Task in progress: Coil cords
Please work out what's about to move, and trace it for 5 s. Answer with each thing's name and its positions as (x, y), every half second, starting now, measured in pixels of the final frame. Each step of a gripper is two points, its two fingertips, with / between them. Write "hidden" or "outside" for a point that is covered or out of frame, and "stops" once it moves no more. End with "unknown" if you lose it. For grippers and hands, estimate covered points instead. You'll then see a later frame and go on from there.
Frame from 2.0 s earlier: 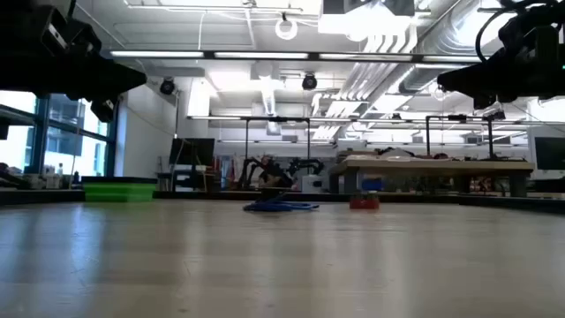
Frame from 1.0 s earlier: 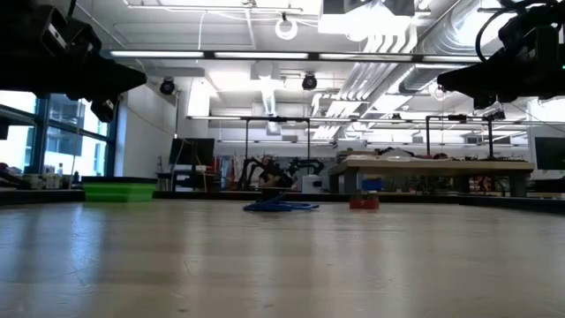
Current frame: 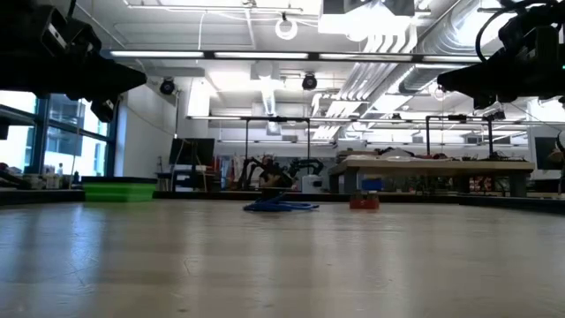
robot's left gripper: (144, 80)/(144, 80) (144, 80)/(144, 80) (144, 80)/(144, 80) (144, 80)/(144, 80) (144, 80)/(144, 80) (144, 80)/(144, 80) (144, 80)/(144, 80) (146, 78)/(146, 78) (151, 92)/(151, 89) (158, 131)/(166, 106) (174, 154)/(188, 130)
robot's right gripper: (434, 83)/(434, 83) (434, 83)/(434, 83) (434, 83)/(434, 83) (434, 83)/(434, 83) (434, 83)/(434, 83) (443, 29)/(443, 29) (421, 61)/(421, 61) (337, 60)/(337, 60) (316, 83)/(316, 84) (291, 140)/(303, 159) (293, 158)/(304, 176)

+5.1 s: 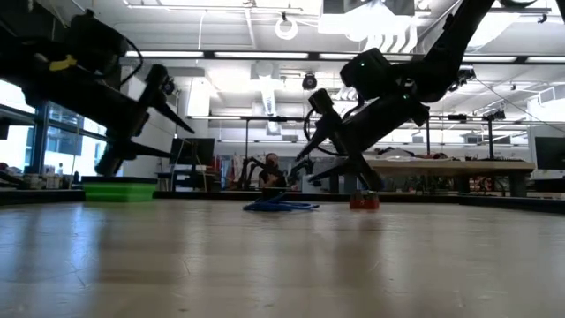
blue cord: (278, 206) (278, 206) (278, 206) (278, 206) (278, 205) (277, 205) (277, 201) (276, 184) (275, 168) (282, 132) (304, 140)
robot's left gripper: (181, 157)/(194, 133) (230, 170)/(245, 147) (226, 189)/(243, 167) (223, 196)/(241, 174) (224, 195)/(241, 174) (243, 201)/(261, 179) (248, 199)/(265, 177) (251, 137)/(261, 114) (241, 48)/(240, 23) (250, 37)/(247, 10) (261, 24)/outside
robot's right gripper: (296, 163)/(308, 180) (287, 164)/(298, 180) (277, 167)/(288, 183) (278, 169)/(290, 184) (282, 175)/(295, 189) (277, 174)/(290, 189) (280, 179)/(280, 180) (283, 135)/(283, 135) (284, 25)/(284, 25) outside outside

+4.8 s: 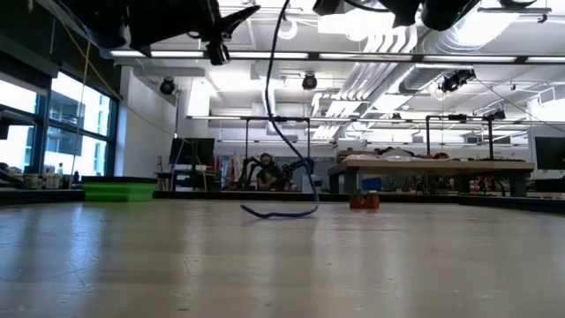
blue cord: (286, 137) (331, 146) (300, 169) (269, 193) (269, 165) (260, 147) (277, 138) stops
robot's left gripper: (259, 10)/outside (258, 39)/(256, 9) (258, 40)/(255, 10) (246, 8)/outside outside outside outside outside outside outside outside
robot's right gripper: outside outside (459, 85)/(459, 85) (307, 30)/(307, 30) outside outside outside outside outside stops

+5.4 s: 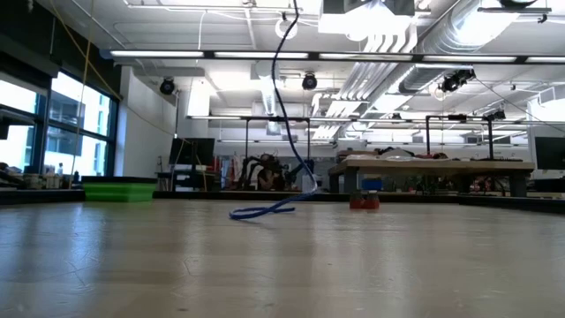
blue cord: (279, 137) (276, 136) (266, 122) (272, 119) (273, 119) (275, 118) (277, 117) (279, 117) stops

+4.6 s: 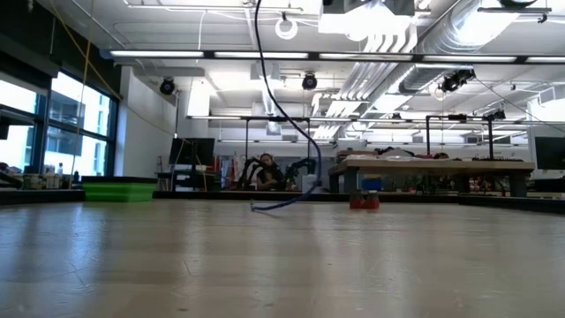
blue cord: (283, 118) (283, 119) (282, 116) (259, 115) (236, 113) (239, 113) (251, 113) (261, 113) (272, 112) (278, 106) (281, 102)

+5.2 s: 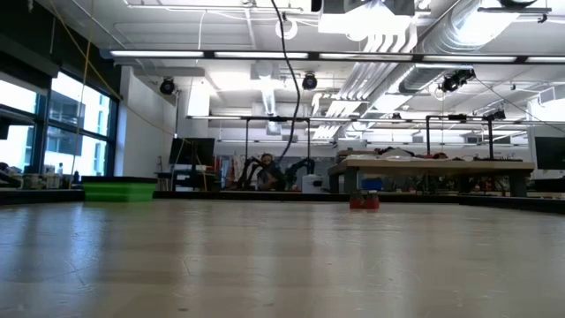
blue cord: (282, 101) (282, 100) (282, 100) (282, 99) (285, 98) (272, 93) (255, 88) (248, 89) stops

